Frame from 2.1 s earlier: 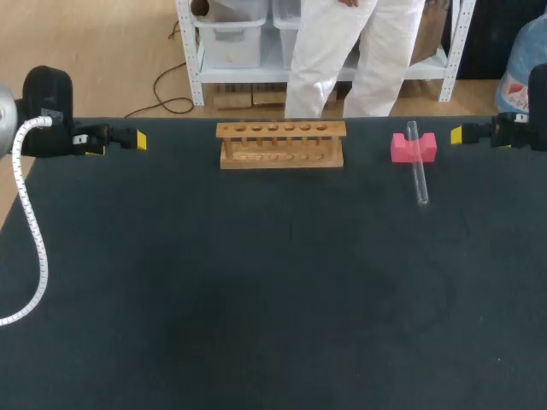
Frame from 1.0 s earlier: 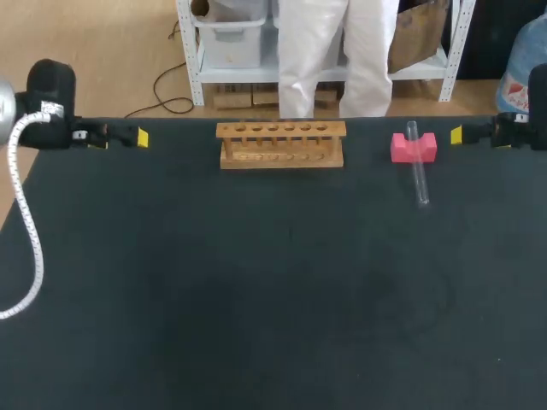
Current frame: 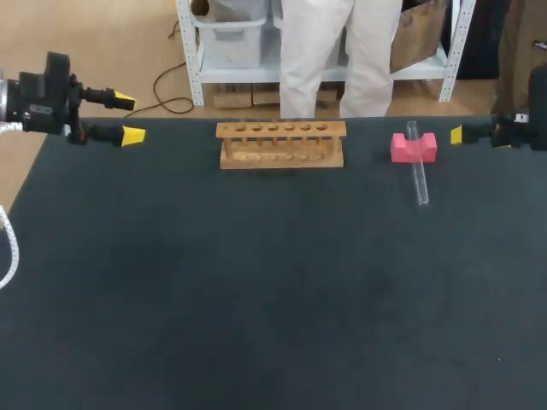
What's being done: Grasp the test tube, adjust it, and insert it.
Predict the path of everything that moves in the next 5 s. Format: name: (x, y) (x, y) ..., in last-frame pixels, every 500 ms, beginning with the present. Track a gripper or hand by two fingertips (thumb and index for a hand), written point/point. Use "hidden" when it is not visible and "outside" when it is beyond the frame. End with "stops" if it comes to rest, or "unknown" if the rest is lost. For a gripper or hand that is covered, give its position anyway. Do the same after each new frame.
left gripper: (144, 135)/(135, 104) (168, 138)/(162, 109) (169, 136)/(168, 109) stops
right gripper: (451, 137)/(493, 143) (451, 137)/(493, 143) (451, 137)/(493, 143) (448, 137)/(489, 140) (431, 142)/(470, 142) (417, 157)/(455, 154) (410, 162)/(449, 158) (403, 167)/(442, 163) (398, 170)/(437, 165) stops

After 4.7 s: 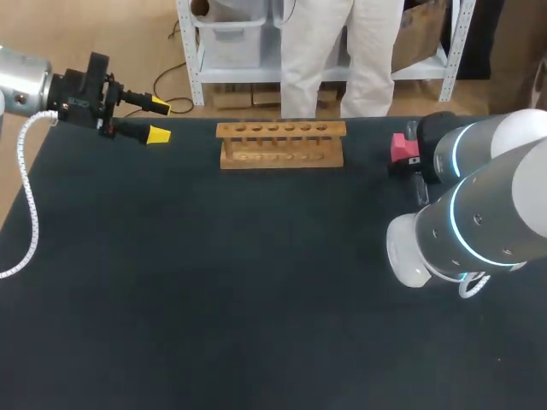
clear glass test tube: (417, 163) (417, 163) (419, 163) (420, 164) (421, 164) (423, 161) (417, 153) (395, 143) (364, 139) (344, 140) (331, 144)
right gripper: (398, 169)/(437, 165) (402, 168)/(438, 164) (407, 167)/(434, 164) (413, 166)/(430, 163) (416, 166)/(427, 163) (418, 163)/(429, 161) (412, 156)/(423, 153) (389, 146)/(401, 143) (359, 142)/(370, 139) (340, 145)/(351, 141) (326, 149)/(337, 145)

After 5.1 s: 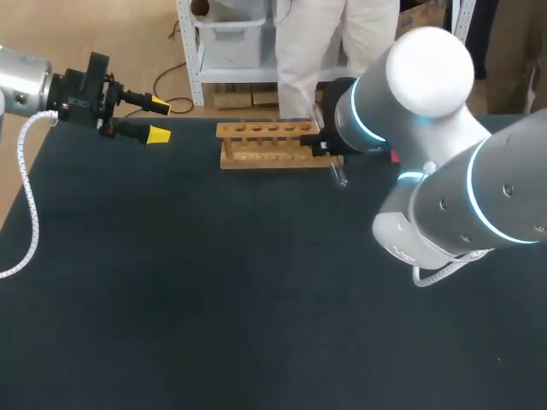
clear glass test tube: (328, 145) (324, 148) (320, 150) (318, 147) (322, 142) (329, 138) (337, 133) (342, 129) (344, 126) (347, 123) (346, 119)
right gripper: (323, 149)/(334, 146) (320, 153)/(331, 150) (316, 156)/(328, 153) (314, 156)/(327, 154) (318, 152)/(331, 149) (326, 147)/(338, 145) (333, 144)/(346, 141) (338, 140)/(352, 138) (340, 137)/(354, 135) (342, 134)/(355, 131) (342, 131)/(356, 128)
hand on the left: outside outside outside outside outside outside outside outside outside (302, 38)/(297, 45) (331, 85)/(320, 127)
hand on the right: outside outside outside outside outside outside outside outside outside (388, 151)/(425, 142) (392, 119)/(423, 123)

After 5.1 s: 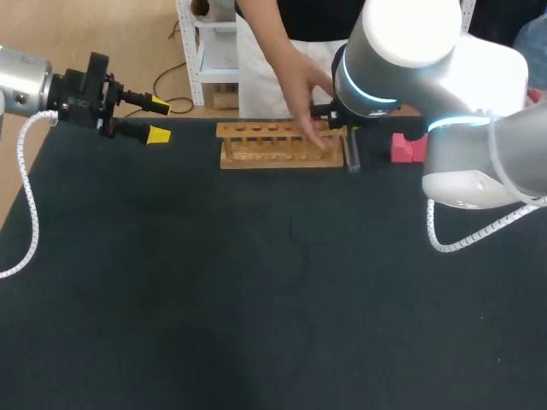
clear glass test tube: (346, 119) (346, 119) (344, 114) (342, 120) (338, 125) (329, 127) (323, 133) (320, 142) (319, 147) (327, 143) (340, 136)
right gripper: (342, 130)/(356, 127) (343, 131)/(356, 128) (343, 131)/(356, 128) (340, 135)/(353, 132) (336, 139)/(349, 136) (327, 141)/(340, 138) (321, 145)/(334, 143) (317, 152)/(330, 149) (316, 155)/(329, 153) (323, 152)/(337, 150) (336, 147)/(349, 145)
hand on the left: (338, 97)/(326, 148) (341, 100)/(345, 138) (338, 101)/(346, 137) (345, 57)/(349, 82) (346, 29)/(347, 44) (328, 62)/(321, 73) (328, 64)/(321, 73) (328, 63)/(324, 73) (325, 62)/(324, 72) (323, 63)/(322, 72) (321, 65)/(321, 73)
hand on the right: (393, 111)/(423, 118) (393, 111)/(421, 116) (393, 111)/(421, 116) (415, 61)/(428, 72) (433, 30)/(436, 44) (438, 72)/(444, 82) (436, 67)/(444, 79) (435, 69)/(444, 81) (433, 69)/(442, 81) (435, 64)/(442, 77) (440, 59)/(446, 72)

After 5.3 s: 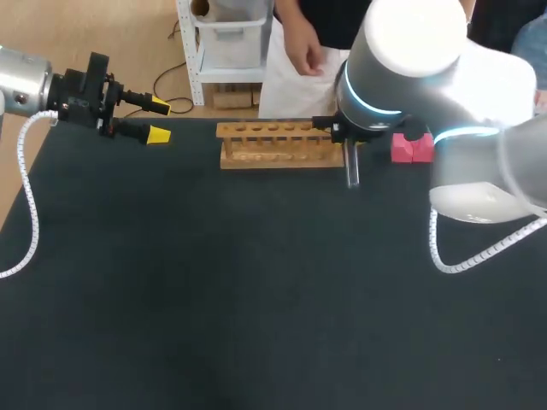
clear glass test tube: (347, 132) (348, 133) (350, 133) (346, 126) (345, 126) (341, 127) (337, 127) (331, 129) (323, 132) (318, 138) (316, 142)
right gripper: (343, 143)/(356, 142) (344, 143)/(358, 142) (345, 143)/(359, 142) (344, 142)/(358, 141) (344, 142)/(357, 140) (339, 141)/(353, 139) (335, 140)/(348, 138) (329, 142)/(342, 139) (322, 145)/(335, 143) (316, 150)/(329, 147) (313, 152)/(326, 149)
hand on the left: (320, 66)/(320, 73) (333, 92)/(342, 115) (344, 114)/(361, 149) (342, 113)/(358, 149) (327, 56)/(311, 86) (308, 37)/(295, 58) (289, 18)/(278, 30) (278, 6)/(268, 14) outside outside outside

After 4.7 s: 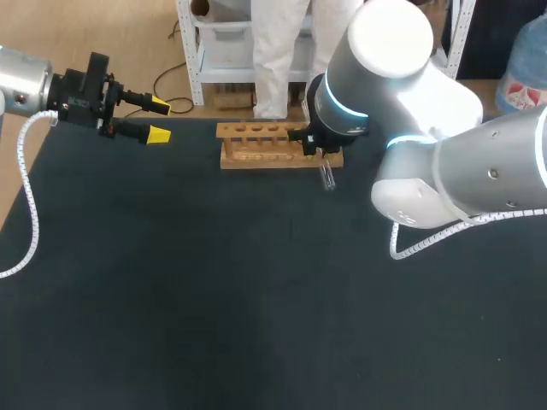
clear glass test tube: (316, 142) (316, 142) (315, 142) (325, 132) (333, 130) (336, 130) (331, 116) (326, 101) (321, 87) (319, 79) (318, 81)
right gripper: (314, 152)/(327, 149) (313, 151)/(326, 149) (312, 150)/(325, 148) (320, 143)/(334, 140) (327, 141)/(342, 138) (330, 137)/(343, 135) (324, 121)/(338, 121) (318, 105)/(332, 106) (312, 89)/(326, 91) (309, 76)/(323, 79) (309, 73)/(325, 76)

